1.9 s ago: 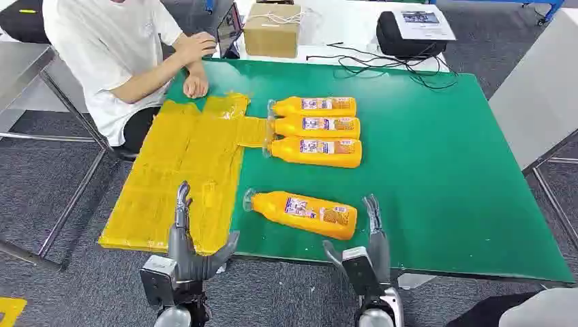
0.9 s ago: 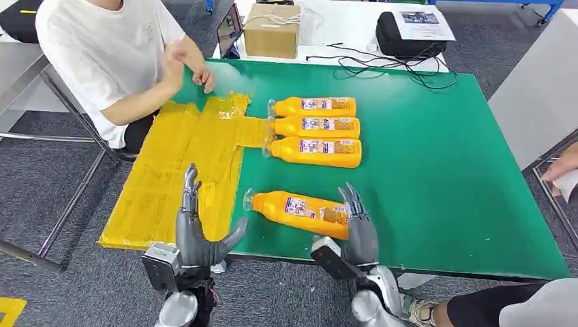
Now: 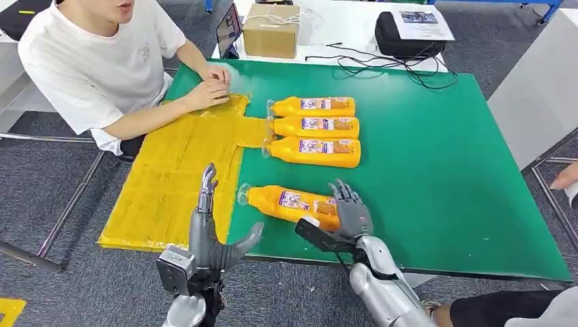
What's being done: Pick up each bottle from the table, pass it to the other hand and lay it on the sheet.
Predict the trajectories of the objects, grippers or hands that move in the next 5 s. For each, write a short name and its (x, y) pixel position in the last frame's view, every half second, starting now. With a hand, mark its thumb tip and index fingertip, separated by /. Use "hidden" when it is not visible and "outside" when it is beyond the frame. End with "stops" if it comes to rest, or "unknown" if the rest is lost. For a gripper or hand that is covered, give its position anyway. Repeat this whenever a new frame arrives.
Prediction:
orange detergent bottle: (297, 208) (294, 204) (293, 197) (301, 190) (309, 183) (274, 200) (240, 213) (219, 219) (219, 223) (219, 211) (233, 201)
left robot hand: (261, 224)/(212, 164) (262, 224)/(214, 163) (263, 222)/(216, 162) (256, 225)/(216, 172) (248, 229)/(216, 182) (253, 241)/(224, 195) (259, 247)/(234, 196) (260, 246)/(242, 190) (255, 252)/(241, 198) (254, 236)/(222, 198) (240, 225)/(219, 182)
right robot hand: (308, 225)/(331, 184) (305, 221)/(325, 184) (306, 219)/(320, 189) (310, 226)/(330, 192) (314, 233)/(340, 196) (289, 250)/(312, 205) (264, 264)/(282, 212) (250, 272)/(263, 214) (249, 278)/(265, 215) (273, 274)/(279, 212) (314, 262)/(318, 202)
human hand (person in white shirt) on the left: (219, 80)/(229, 88) (218, 84)/(227, 89) (217, 86)/(226, 91) (217, 85)/(226, 90) (218, 84)/(227, 89) (218, 85)/(227, 89) (217, 84)/(226, 89) (214, 83)/(223, 87) (211, 82)/(221, 86) (206, 84)/(216, 89) (203, 87)/(213, 92)
human hand (person in white shirt) on the right: (213, 77)/(226, 85) (210, 77)/(222, 85) (208, 78)/(220, 87) (208, 78)/(220, 86) (209, 77)/(220, 85) (209, 77)/(220, 85) (208, 76)/(219, 84) (206, 75)/(217, 83) (205, 76)/(216, 84) (203, 81)/(212, 87) (203, 84)/(211, 90)
human hand with red bead bracelet: (573, 194)/(551, 187) (575, 207)/(565, 202) (573, 204)/(560, 197) outside outside outside outside outside outside (571, 226)/(544, 218) (534, 208)/(486, 203)

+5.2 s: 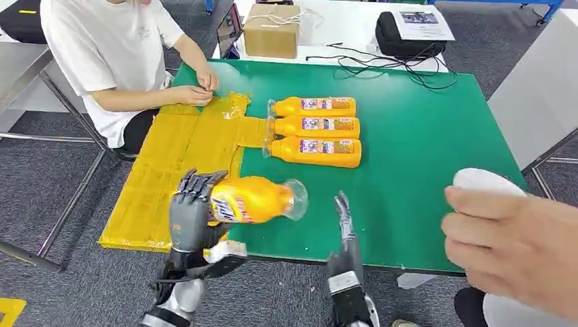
orange detergent bottle: (242, 201) (215, 182) (213, 179) (219, 181) (229, 189) (228, 187) (215, 186) (189, 118) stops
orange detergent bottle: (315, 151) (315, 151) (315, 151) (320, 154) (346, 207) (332, 223) (333, 220) (331, 221) (330, 212) (323, 206) (317, 199)
left robot hand: (229, 226)/(226, 173) (216, 206)/(208, 163) (215, 199)/(207, 165) (215, 204)/(211, 166) (229, 211)/(228, 162) (249, 192)/(229, 138) (221, 179)/(180, 107) (247, 238)/(200, 164) (258, 239)/(215, 162) (268, 237)/(229, 158) (275, 238)/(238, 159)
right robot hand: (331, 257)/(338, 197) (333, 248)/(338, 192) (327, 242)/(330, 188) (328, 241)/(332, 190) (336, 244)/(349, 186) (340, 246)/(350, 188) (301, 248)/(333, 196) (369, 246)/(383, 197) (358, 235)/(368, 186) (337, 226)/(349, 178) (329, 218)/(342, 178)
human hand (person in white shirt) on the left: (203, 88)/(213, 93) (213, 82)/(224, 88) (230, 76)/(246, 81) (305, 134)/(330, 145) (331, 183)/(349, 197) (314, 128)/(335, 136) (167, 176)/(166, 190) (164, 106)/(172, 122) (148, 59)/(155, 67) (135, 17)/(142, 14) (133, 14)/(141, 9)
human hand (person in white shirt) on the right: (203, 84)/(211, 90) (176, 93)/(180, 101) (132, 110)/(129, 122) (147, 112)/(144, 126) outside outside (144, 108)/(143, 120) (140, 103)/(135, 116) (135, 107)/(133, 117) outside outside
human hand with red bead bracelet: (510, 197)/(447, 192) (482, 185)/(426, 192) (480, 177)/(429, 193) (515, 163)/(462, 167) (560, 117)/(523, 125) outside outside (572, 95)/(544, 71) (550, 131)/(516, 110) (536, 143)/(509, 122) (540, 134)/(513, 124)

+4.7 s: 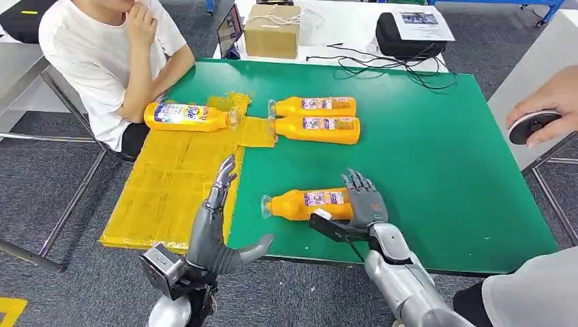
orange detergent bottle: (320, 204) (316, 195) (312, 188) (317, 194) (292, 215) (264, 238) (259, 247) (258, 244) (258, 238) (264, 237) (271, 242)
left robot hand: (272, 236)/(233, 156) (277, 240)/(241, 160) (283, 245)/(251, 163) (266, 242)/(236, 177) (255, 242)/(222, 190) (264, 251)/(233, 193) (271, 256)/(241, 197) (271, 256)/(241, 205) (269, 256)/(239, 214) (272, 259)/(246, 216) (281, 266)/(263, 215)
right robot hand: (331, 223)/(343, 175) (328, 215)/(341, 179) (328, 216)/(339, 182) (318, 232)/(338, 201) (287, 257)/(313, 221) (265, 279)/(288, 241) (261, 287)/(281, 251) (259, 285)/(280, 247) (257, 281)/(278, 241) (256, 281)/(284, 243) (266, 281)/(291, 244)
human hand (person in white shirt) on the left: (134, 9)/(141, 4) (132, 18)/(142, 12) (132, 22)/(143, 16) (132, 19)/(144, 12) (132, 17)/(144, 10) (132, 18)/(144, 10) (132, 18)/(144, 11) (173, 30)/(185, 30) (240, 60)/(256, 65) (279, 95)/(296, 104) (290, 106)/(306, 115)
human hand with red bead bracelet: (529, 144)/(507, 123) (547, 128)/(517, 125) outside outside outside outside outside outside outside outside outside

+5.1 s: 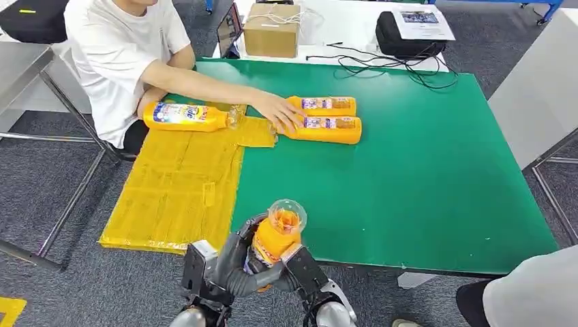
orange detergent bottle: (273, 244) (247, 224) (221, 204) (203, 189) (211, 179) (215, 182) (211, 179) (209, 178) (206, 176) (193, 156) (184, 140)
orange detergent bottle: (317, 128) (317, 128) (317, 128) (317, 128) (319, 131) (331, 146) (343, 186) (337, 204) (330, 221) stops
left robot hand: (283, 267)/(267, 215) (257, 242)/(237, 197) (231, 217)/(206, 180) (214, 197)/(186, 166) (220, 191)/(199, 159) (230, 193)/(223, 161) (236, 187)/(227, 157) (245, 178)/(233, 132) (254, 169)/(238, 107) (247, 185)/(222, 131) (239, 208)/(205, 161)
right robot hand: (268, 281)/(293, 244) (280, 262)/(295, 221) (293, 243)/(297, 199) (304, 230)/(303, 184) (306, 231)/(304, 181) (302, 230)/(298, 179) (300, 228)/(292, 176) (299, 228)/(292, 176) (297, 228)/(291, 176) (307, 238)/(325, 185) (335, 248)/(370, 198)
human hand (person in white shirt) on the left: (291, 107)/(307, 116) (293, 105)/(306, 117) (295, 102)/(306, 118) (297, 102)/(308, 117) (301, 104)/(313, 119) (313, 125)/(328, 137) (318, 160)/(333, 175) (265, 159)/(274, 173) (211, 159)/(216, 172) (191, 142)/(196, 157) (179, 87)/(188, 100)
human hand with red bead bracelet: outside outside outside outside (547, 189)/(493, 189) (527, 152)/(469, 163) (535, 126)/(480, 135) outside outside outside (577, 83)/(571, 74)

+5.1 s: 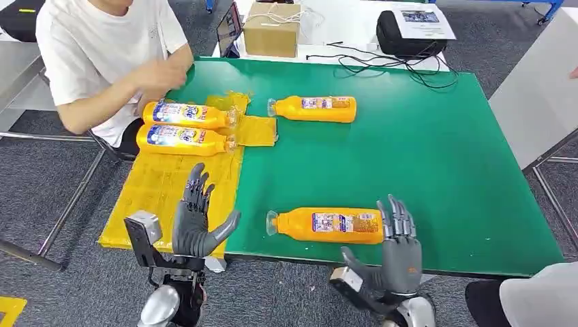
orange detergent bottle: (329, 225) (328, 218) (325, 211) (322, 201) (321, 191) (308, 181) (287, 180) (246, 204) (237, 209) stops
left robot hand: (238, 212)/(202, 164) (250, 210)/(211, 159) (259, 207)/(219, 153) (264, 205)/(223, 151) (267, 205)/(228, 151) (264, 212)/(231, 166) (275, 246)/(254, 199) (269, 235)/(237, 186) (260, 231)/(227, 188) (253, 232)/(222, 197) (253, 232)/(218, 196)
right robot hand: (345, 249)/(379, 201) (351, 241)/(374, 190) (338, 233)/(350, 182) (327, 220)/(339, 179) (330, 210)/(343, 179) (315, 216)/(331, 181) (292, 219)/(312, 181) (263, 242)/(276, 200) (252, 253)/(264, 198) (246, 258)/(260, 190) (252, 248)/(260, 189)
human hand (person in white shirt) on the left: (176, 66)/(187, 77) (178, 45)/(193, 57) (179, 38)/(196, 50) stops
human hand with red bead bracelet: (577, 83)/(571, 74) (575, 104)/(562, 103) (574, 128)/(549, 123) (575, 139)/(548, 122) outside outside outside outside outside outside outside

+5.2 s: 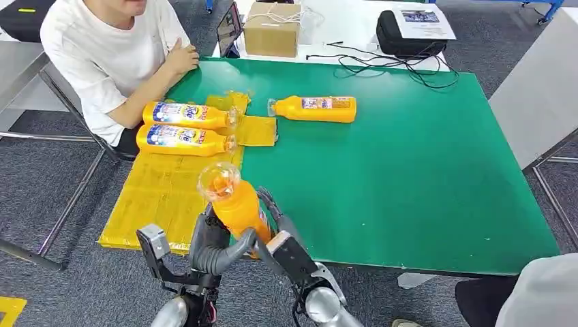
orange detergent bottle: (238, 210) (209, 185) (174, 182) (161, 195) (172, 201) (177, 194) (177, 194) (175, 184) (174, 172) (176, 164) (175, 164)
orange detergent bottle: (314, 108) (314, 108) (314, 108) (320, 114) (329, 168) (323, 210) (322, 223) (321, 224) (321, 224) (322, 219) (323, 215)
left robot hand: (253, 231)/(217, 194) (224, 205)/(192, 168) (200, 198)/(181, 160) (188, 208)/(175, 172) (199, 206)/(188, 178) (204, 203)/(192, 164) (219, 212)/(203, 163) (193, 183)/(161, 135) (175, 164)/(126, 119) (193, 177)/(139, 131) (207, 180)/(154, 133)
right robot hand: (255, 244)/(260, 190) (390, 181)/(411, 164) (413, 189)/(437, 175) (411, 201)/(435, 187) (399, 205)/(420, 191) (401, 203)/(423, 189) (406, 207)/(426, 192) (366, 226)/(399, 191) (331, 239)/(370, 189) (328, 235)/(354, 190) (332, 238)/(352, 193)
human hand (person in white shirt) on the left: (179, 40)/(196, 51) (179, 39)/(194, 50) (266, 70)/(282, 78) (305, 99)/(321, 103) (312, 152)/(331, 157) (305, 191)/(325, 194) (300, 192)/(321, 200) (214, 172)/(227, 183) (151, 154)/(157, 170) (163, 139)/(159, 164) (163, 129)/(149, 160)
human hand with red bead bracelet: outside (564, 244)/(526, 228) (517, 191)/(464, 206) (485, 199)/(437, 220) (499, 209)/(446, 231) (564, 181)/(495, 199) outside outside (573, 96)/(562, 77) (570, 115)/(538, 94) (566, 119)/(532, 98)

